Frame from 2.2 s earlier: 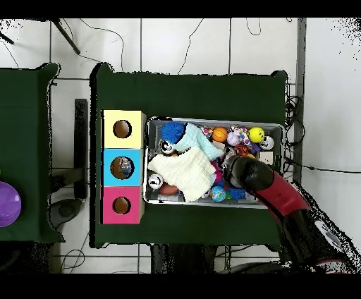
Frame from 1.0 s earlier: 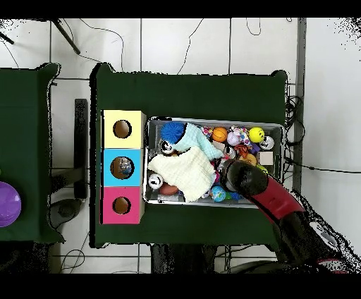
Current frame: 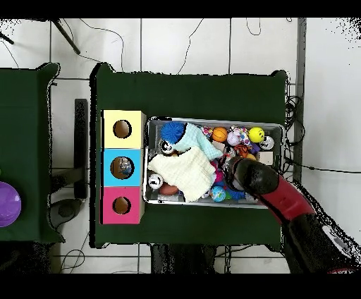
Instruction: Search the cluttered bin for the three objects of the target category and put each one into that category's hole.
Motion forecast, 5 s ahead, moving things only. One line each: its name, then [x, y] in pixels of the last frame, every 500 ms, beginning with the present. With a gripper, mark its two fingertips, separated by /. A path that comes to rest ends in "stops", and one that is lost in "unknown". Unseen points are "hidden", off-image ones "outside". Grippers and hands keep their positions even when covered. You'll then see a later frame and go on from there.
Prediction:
gripper: [222, 161]/[231, 165] [221, 162]/[230, 167] [209, 165]/[218, 169] [209, 166]/[217, 170] [221, 168]/[230, 173] [217, 172]/[226, 176] [205, 174]/[215, 176] [214, 175]/[223, 177] [217, 176]/[226, 179] [220, 177]/[229, 179] [223, 177]/[233, 180]

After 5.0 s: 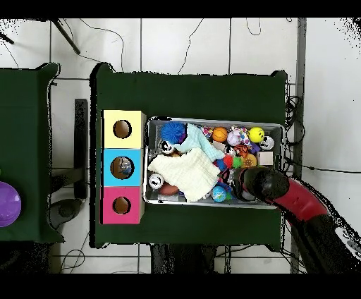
gripper: [222, 177]/[231, 180] [228, 173]/[237, 176] [231, 172]/[240, 175] [231, 170]/[240, 173] [230, 169]/[240, 171] [230, 169]/[240, 171] [229, 167]/[239, 169] [231, 161]/[241, 163] [232, 158]/[242, 160] stops

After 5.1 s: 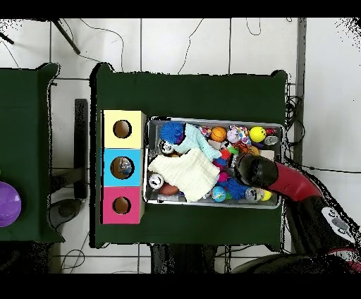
gripper: [232, 158]/[242, 160] [233, 158]/[242, 160] [233, 158]/[242, 160] [234, 159]/[242, 161] [236, 160]/[238, 161] [235, 161]/[235, 161] [234, 163]/[234, 163] [234, 167]/[234, 167] [234, 165]/[234, 165] [229, 160]/[229, 160] [222, 163]/[222, 163]

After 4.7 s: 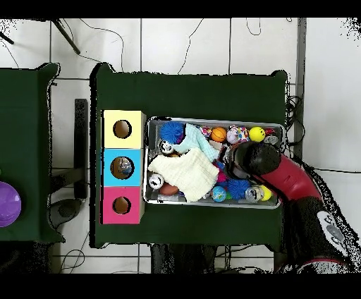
crushed silver-blue can: [229, 172] hidden hidden hidden hidden hidden [232, 173] [232, 173] [233, 173] [236, 172] [237, 172]
gripper: [228, 160]/[228, 160] [222, 164]/[222, 164] [221, 175]/[221, 175] [220, 178]/[228, 183] [219, 182]/[228, 187] [218, 180]/[227, 185] [224, 169]/[232, 174] [224, 170]/[233, 174] [226, 171]/[235, 175] [239, 169]/[249, 173] [243, 163]/[253, 166]

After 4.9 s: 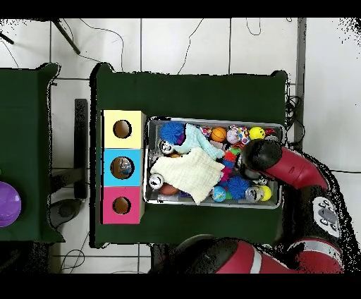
gripper: [243, 165]/[253, 169] [239, 156]/[250, 158] [242, 158]/[253, 161] [244, 159]/[254, 162] [244, 159]/[254, 163] [240, 159]/[250, 163] [234, 162]/[244, 165] [229, 174]/[238, 178] [229, 175]/[238, 180] [230, 173]/[237, 176] [230, 172]/[232, 173]

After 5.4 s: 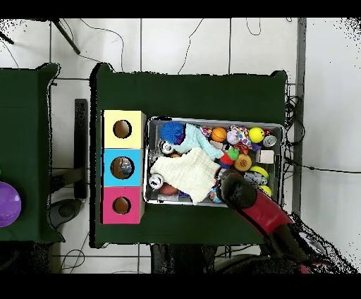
crushed silver-blue can: hidden hidden hidden [216, 184] [220, 183] [224, 181] [223, 178] [218, 174] hidden hidden hidden
gripper: [226, 173]/[227, 174] [224, 172]/[225, 173] [220, 172]/[222, 174] [220, 174]/[222, 175] [223, 177]/[225, 178] [230, 176]/[232, 177] [233, 173]/[234, 175] [225, 168]/[227, 170] [221, 162]/[223, 163] [214, 155]/[216, 157] [206, 147]/[207, 149]

